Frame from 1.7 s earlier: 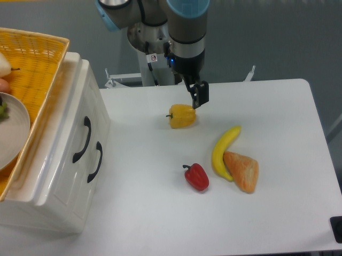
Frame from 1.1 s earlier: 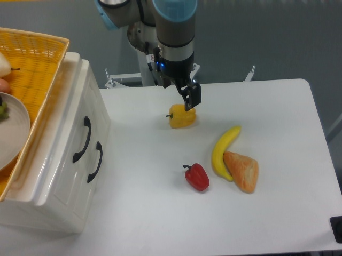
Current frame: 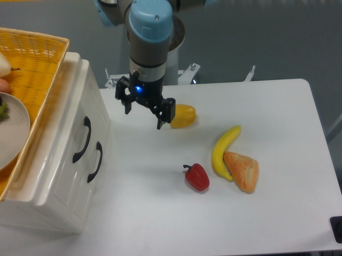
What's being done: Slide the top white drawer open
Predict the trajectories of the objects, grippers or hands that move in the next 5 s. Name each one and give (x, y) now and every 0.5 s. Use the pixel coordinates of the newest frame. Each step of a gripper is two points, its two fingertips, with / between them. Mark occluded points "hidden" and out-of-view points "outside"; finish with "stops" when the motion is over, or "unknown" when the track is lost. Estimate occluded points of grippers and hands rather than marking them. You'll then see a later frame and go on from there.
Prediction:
gripper: (157, 127)/(127, 114) (155, 129)/(123, 119) (142, 136)/(110, 131) (133, 140)/(100, 135) (128, 142)/(95, 137) (124, 141)/(91, 136) (122, 139)/(90, 134) (119, 140)/(87, 135) (119, 142)/(86, 137) stops

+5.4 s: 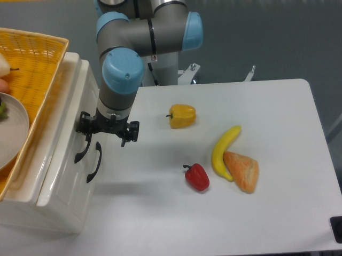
white drawer with black handle: (66, 139) (68, 139) (71, 140) (74, 140) (78, 140) (81, 141) (84, 141) (88, 142) (91, 143) (94, 143) (96, 143)
gripper: (121, 144)/(89, 138) (124, 144)/(92, 139) (132, 144)/(100, 139) (136, 145)/(104, 138) (144, 146)/(113, 139) (151, 148)/(120, 142) (156, 150)/(124, 143) (162, 150)/(130, 143) (173, 152)/(142, 145) (178, 153)/(146, 147) (181, 154)/(150, 147)

